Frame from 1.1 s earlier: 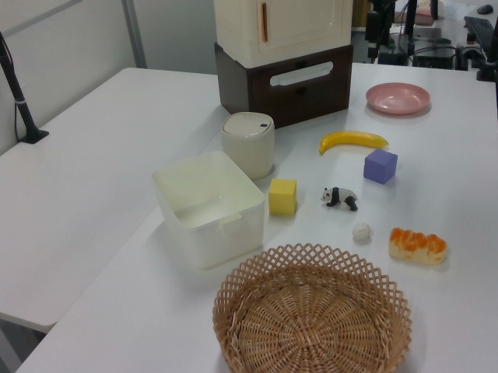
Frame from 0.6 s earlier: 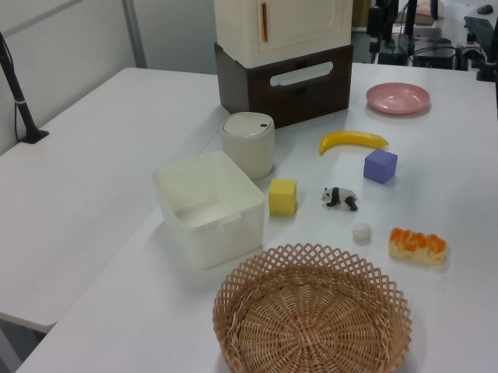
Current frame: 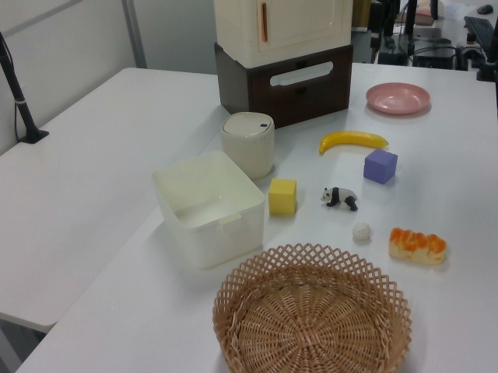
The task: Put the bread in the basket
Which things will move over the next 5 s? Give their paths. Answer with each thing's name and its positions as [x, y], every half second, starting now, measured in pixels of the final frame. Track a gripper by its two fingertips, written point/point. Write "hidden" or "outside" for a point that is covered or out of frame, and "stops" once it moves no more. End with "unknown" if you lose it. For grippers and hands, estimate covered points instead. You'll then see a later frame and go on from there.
orange-topped bread loaf: [417, 246] [417, 246] [417, 246] [417, 246] [417, 246] [417, 246] [417, 246] [417, 247] [416, 244] [411, 200] [376, 170]
gripper: [388, 38]/[376, 50] [387, 39]/[375, 51] [383, 53]/[372, 66] [369, 92]/[362, 107] [379, 152]/[376, 170] [398, 178]/[398, 199] [408, 212]/[410, 236] [402, 231]/[404, 254] [402, 239]/[403, 252] [397, 190]/[397, 202] [364, 159]/[359, 168]

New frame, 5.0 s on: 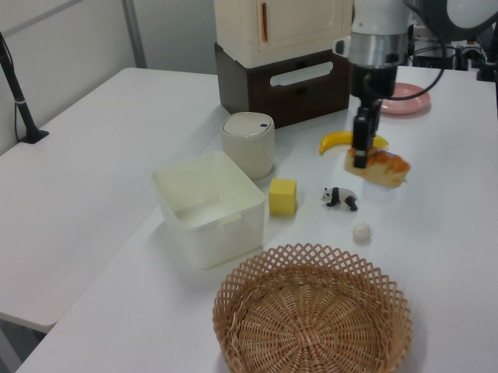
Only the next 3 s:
orange-topped bread loaf: [377, 167] [345, 237] [325, 298] [314, 309] stops
gripper: [366, 158]/[361, 167] [331, 222]/[323, 235] [327, 273]/[315, 293] [320, 263]/[301, 290] [333, 184]/[316, 209] [353, 100]/[344, 119] [365, 73]/[358, 88]

